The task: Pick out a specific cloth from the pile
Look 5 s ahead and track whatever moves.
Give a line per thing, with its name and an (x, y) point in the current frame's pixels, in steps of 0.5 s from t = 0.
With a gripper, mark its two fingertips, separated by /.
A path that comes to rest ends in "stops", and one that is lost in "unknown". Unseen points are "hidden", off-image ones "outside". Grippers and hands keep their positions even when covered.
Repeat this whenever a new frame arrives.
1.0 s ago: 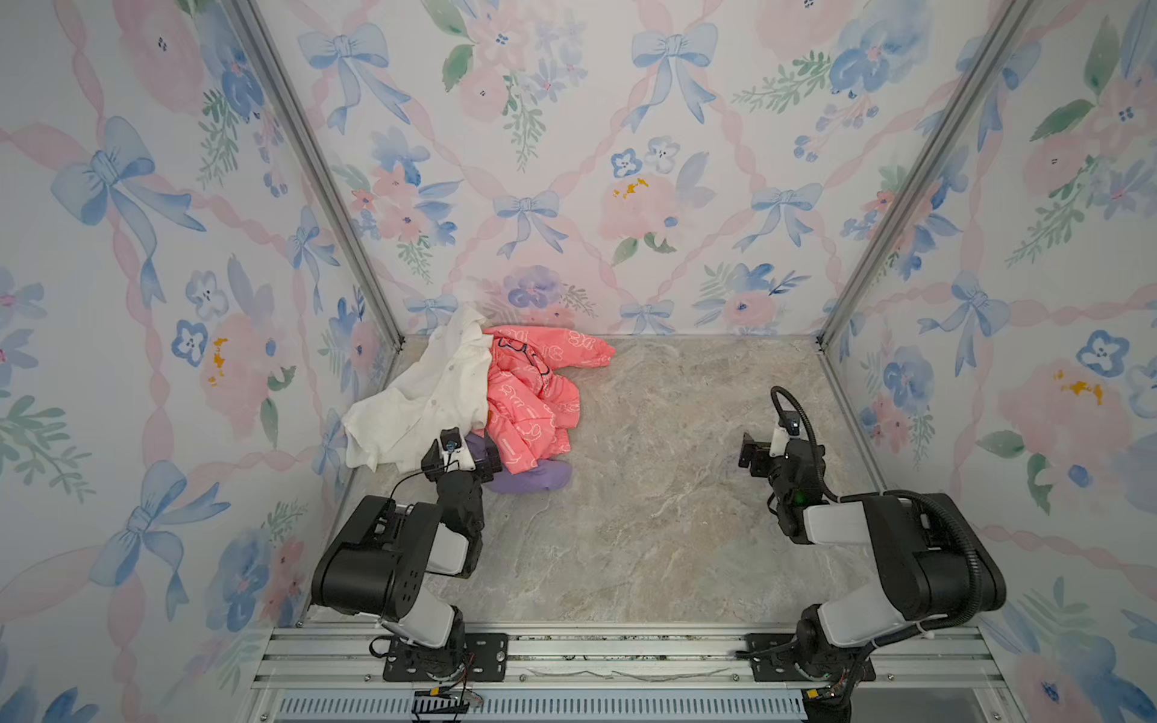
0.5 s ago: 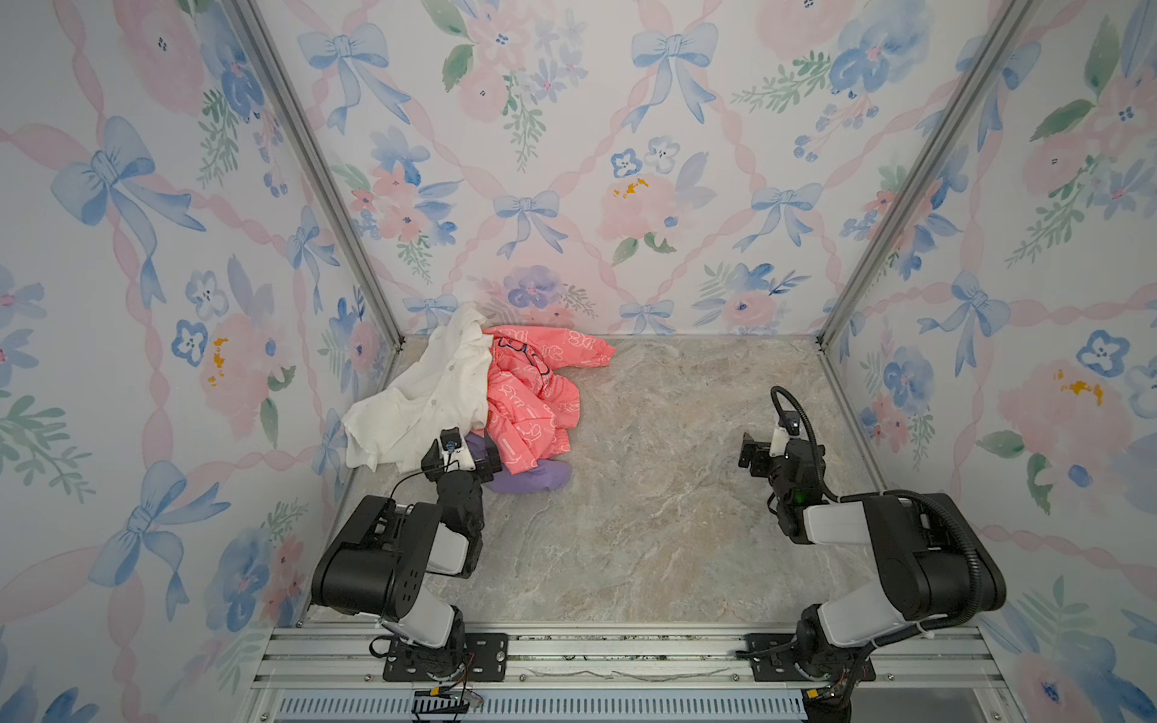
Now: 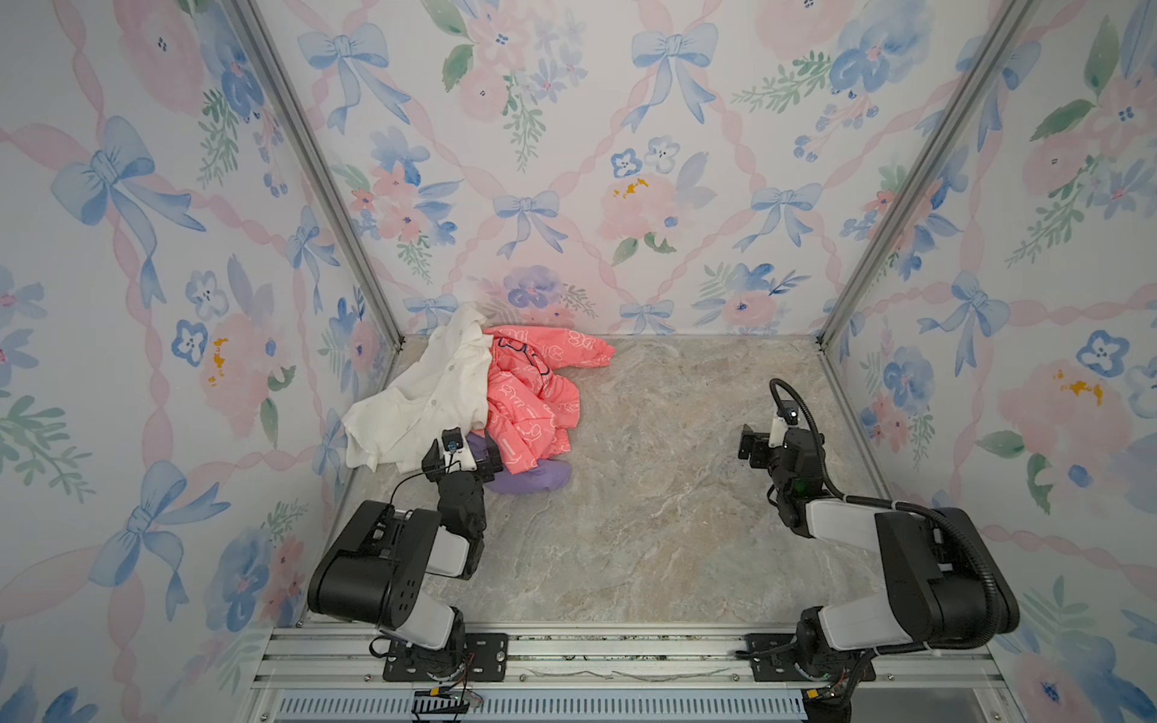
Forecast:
purple cloth: (506, 461) (506, 461) (506, 461) (506, 461) (506, 460) (503, 450) (507, 450) (548, 404) (698, 305) (752, 354) (747, 383)
left gripper: (436, 439)/(490, 437) (439, 423)/(490, 414) (450, 436)/(501, 432) (446, 442)/(499, 436) (440, 445)/(495, 436) stops
right gripper: (745, 425)/(788, 421) (694, 405)/(741, 398) (574, 493)/(601, 463) (531, 502)/(547, 477) (535, 478)/(541, 470) (522, 434)/(527, 428) (520, 374)/(526, 369) (594, 285)/(599, 279) (747, 186)/(752, 179) (741, 296)/(747, 289) (776, 410)/(792, 390)

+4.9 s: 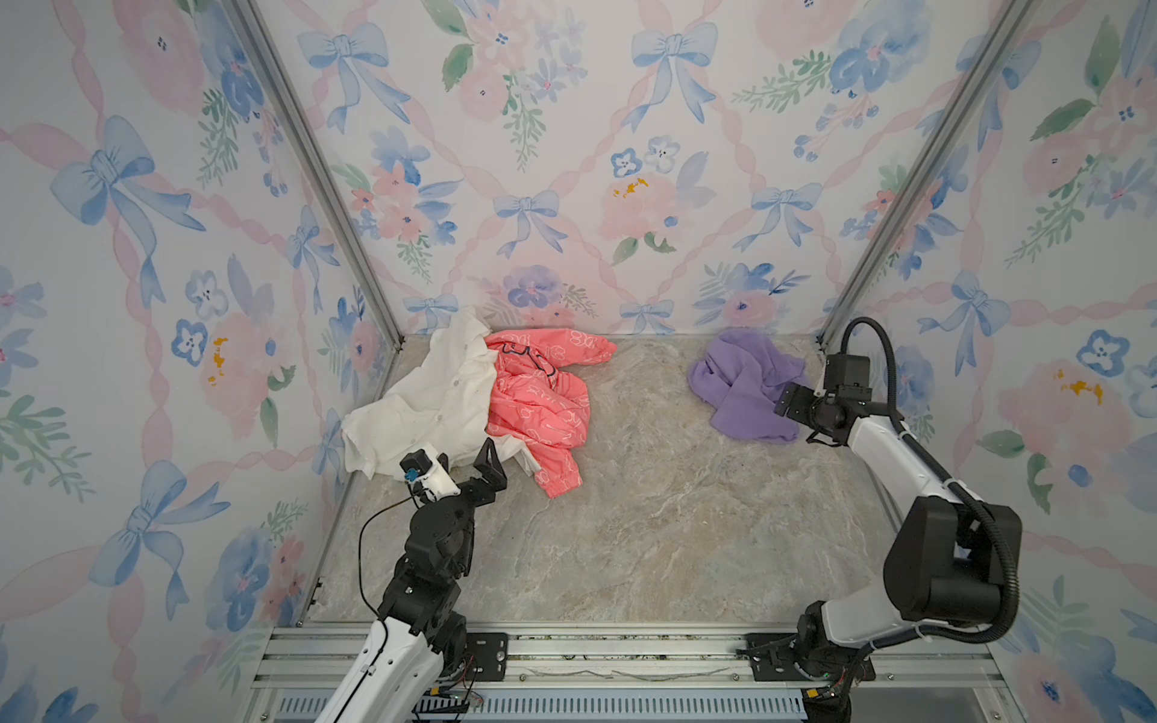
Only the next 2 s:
right gripper: (776, 407)/(788, 383) (781, 434)/(817, 434) (756, 446)/(797, 443) (744, 434)/(788, 432) (744, 432)/(788, 430)

